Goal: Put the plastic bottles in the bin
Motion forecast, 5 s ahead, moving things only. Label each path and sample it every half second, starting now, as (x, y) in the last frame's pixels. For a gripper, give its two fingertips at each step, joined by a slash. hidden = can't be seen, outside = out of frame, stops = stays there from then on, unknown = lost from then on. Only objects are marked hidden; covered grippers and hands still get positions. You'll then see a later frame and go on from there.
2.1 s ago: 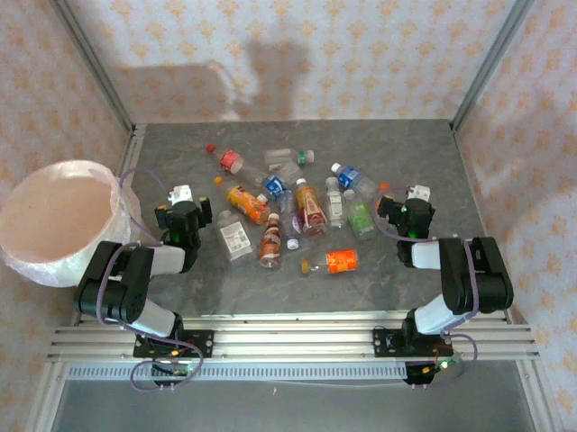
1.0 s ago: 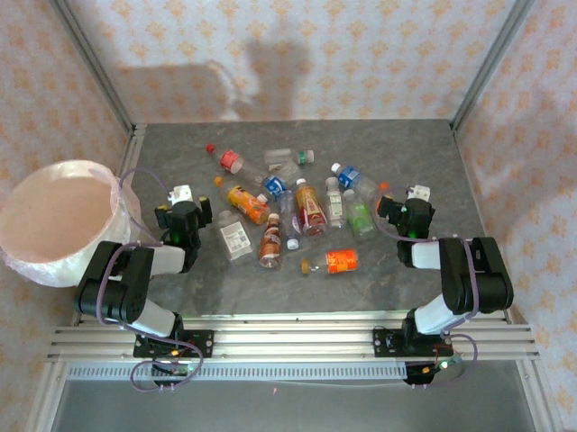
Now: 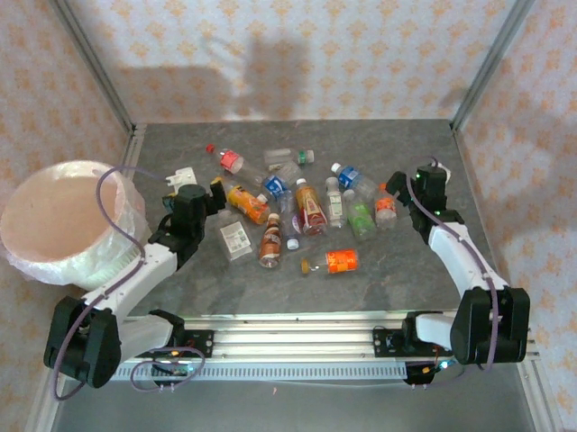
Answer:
orange-label bottle with yellow cap: (332, 262) (332, 262) (329, 259) (321, 239) (313, 218) (306, 198) (288, 186) (279, 182) (268, 171) (217, 165) (129, 169)
left gripper: (171, 197)/(217, 182) (203, 205)/(229, 195) (219, 216)/(243, 209) (245, 211)/(266, 211) (270, 205)/(289, 213) (296, 200)/(311, 215) (278, 185)/(297, 200) (276, 189)/(290, 199) (268, 185)/(279, 193) (220, 177)/(234, 183) (131, 180)/(146, 180)
right gripper: (391, 179)/(424, 193) (379, 263)/(359, 222) (350, 272)/(339, 239) (336, 243)/(333, 218) (323, 214)/(328, 197) (309, 185)/(322, 176) (296, 178)/(307, 167) (286, 170)/(297, 159) (283, 161)/(304, 156) (316, 165)/(343, 162) (317, 168)/(343, 166)

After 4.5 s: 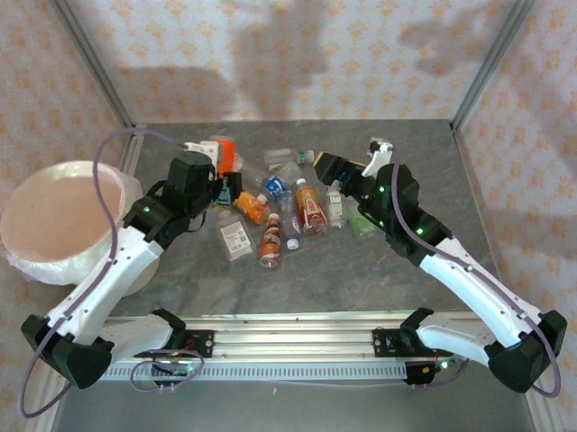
orange-label bottle with yellow cap: (223, 165) (135, 169) (46, 173) hidden hidden hidden hidden hidden hidden hidden hidden
green-label bottle with white cap: (359, 216) (359, 216) (359, 216) (359, 216) (359, 216) (359, 216) (359, 216) (358, 216) (358, 216) (359, 209) (357, 200)
left gripper: (225, 177)/(240, 183) (137, 180)/(152, 181) (49, 183)/(64, 178) (62, 193)/(92, 187) (65, 198)/(116, 193) (63, 177)/(112, 170) (98, 164)/(142, 156) (147, 156)/(182, 152) (197, 147)/(223, 148) (209, 150)/(234, 151) (222, 153)/(246, 156)
right gripper: (316, 165)/(343, 162) (317, 168)/(343, 166) (317, 171)/(343, 170) (319, 170)/(345, 170) (318, 170)/(344, 171) (327, 177)/(351, 179) (338, 189)/(363, 189) (341, 205)/(367, 201) (344, 221)/(371, 213) (348, 220)/(372, 212) (348, 218)/(369, 210)

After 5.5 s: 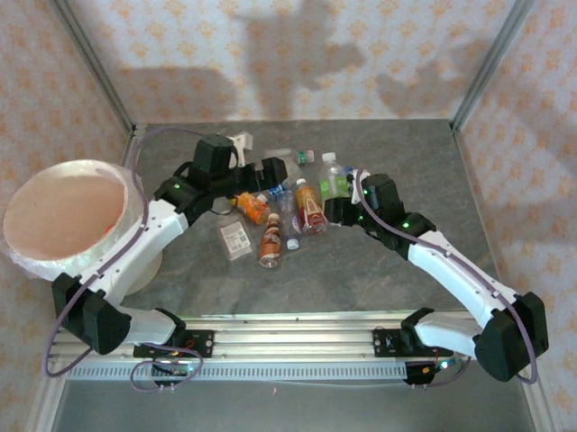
green-label bottle with white cap: (334, 185) (316, 183) (311, 184) (304, 184) (296, 182) (274, 179) (226, 165) (151, 172) (64, 196) (38, 219) hidden
left gripper: (264, 162)/(285, 167) (295, 167)/(313, 174) (304, 168)/(320, 174) (302, 169)/(318, 175) (298, 169)/(314, 175) (274, 164)/(292, 168) (217, 147)/(240, 147) (137, 158)/(163, 153) (46, 190)/(72, 179) (20, 219)/(47, 206) (27, 229)/(65, 209)
right gripper: (325, 210)/(344, 203) (311, 208)/(327, 200) (306, 208)/(321, 199) (302, 208)/(319, 198) (300, 207)/(318, 195) (303, 201)/(325, 191) (309, 192)/(333, 186) (311, 184)/(335, 181) (308, 178)/(332, 174) (307, 174)/(330, 170) (310, 179)/(333, 175)

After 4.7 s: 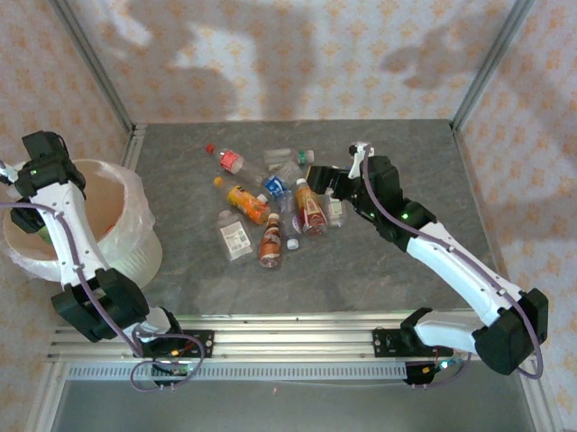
green-label bottle with white cap: (42, 225) hidden (95, 236) hidden hidden hidden hidden hidden hidden hidden (94, 236)
clear bottle with orange cap and label: hidden hidden hidden hidden (387, 202) (387, 202) (387, 202) (388, 198) (390, 188) (379, 179) (349, 169)
left gripper: (23, 225)/(50, 212) (29, 233)/(75, 206) (35, 216)/(94, 186) (66, 174)/(117, 159) (148, 148)/(182, 141) (185, 141)/(212, 136) (185, 143)/(212, 138) (187, 145)/(214, 141) (194, 146)/(219, 143) (209, 146)/(234, 145) (239, 144)/(262, 146)
right gripper: (308, 176)/(331, 173) (311, 180)/(334, 177) (324, 177)/(349, 177) (339, 179)/(365, 182) (364, 188)/(391, 190) (373, 197)/(401, 200) (370, 205)/(398, 208) (369, 208)/(396, 211) (370, 204)/(395, 204) (361, 200)/(384, 198) (335, 195)/(356, 192)

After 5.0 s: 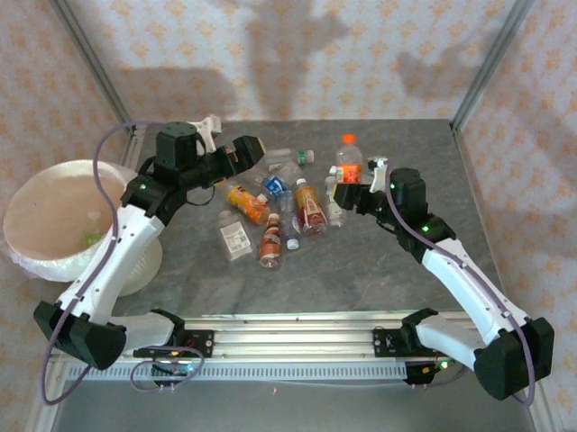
clear bottle with orange cap and label: (349, 169) (313, 172) (305, 171) (298, 169) (294, 171) (281, 171) (255, 169) (209, 166) (174, 163) hidden hidden
left gripper: (239, 144)/(262, 146) (281, 150)/(300, 155) (287, 151)/(305, 156) (293, 152)/(310, 156) (292, 154)/(307, 158) (279, 154)/(295, 158) (252, 153)/(269, 157) (204, 151)/(223, 153) (131, 158)/(152, 155) (59, 182)/(83, 173) (59, 191)/(85, 180)
right gripper: (335, 195)/(356, 192) (305, 200)/(321, 191) (298, 197)/(314, 188) (291, 195)/(306, 184) (288, 194)/(309, 180) (298, 193)/(325, 179) (316, 188)/(351, 178) (329, 180)/(367, 178) (328, 181)/(363, 178) (327, 180)/(361, 177) (324, 177)/(357, 175)

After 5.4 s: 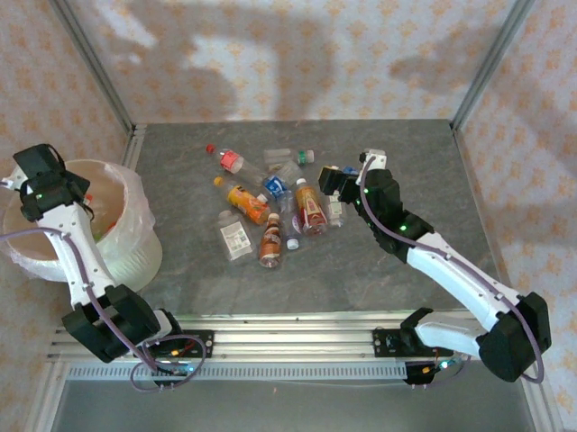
square clear bottle with white label: (234, 237) (234, 237) (234, 237) (234, 237) (234, 237) (234, 237) (235, 237) (232, 227) (189, 193) (120, 147) (40, 185)
left gripper: (59, 198)/(87, 185) (55, 193)/(93, 176) (52, 187)/(100, 167) (142, 165)/(181, 154) (220, 182)/(255, 173) (223, 225)/(261, 209) (219, 243)/(254, 226) (218, 228)/(249, 216) (173, 201)/(204, 187) (101, 171)/(133, 151) (38, 210)/(63, 187)
right gripper: (322, 175)/(353, 173) (323, 176)/(355, 173) (323, 176)/(356, 173) (322, 178)/(354, 174) (326, 181)/(359, 178) (330, 183)/(365, 181) (331, 184)/(367, 182) (328, 187)/(363, 183) (326, 187)/(362, 183) (326, 186)/(365, 183) (323, 188)/(359, 183)

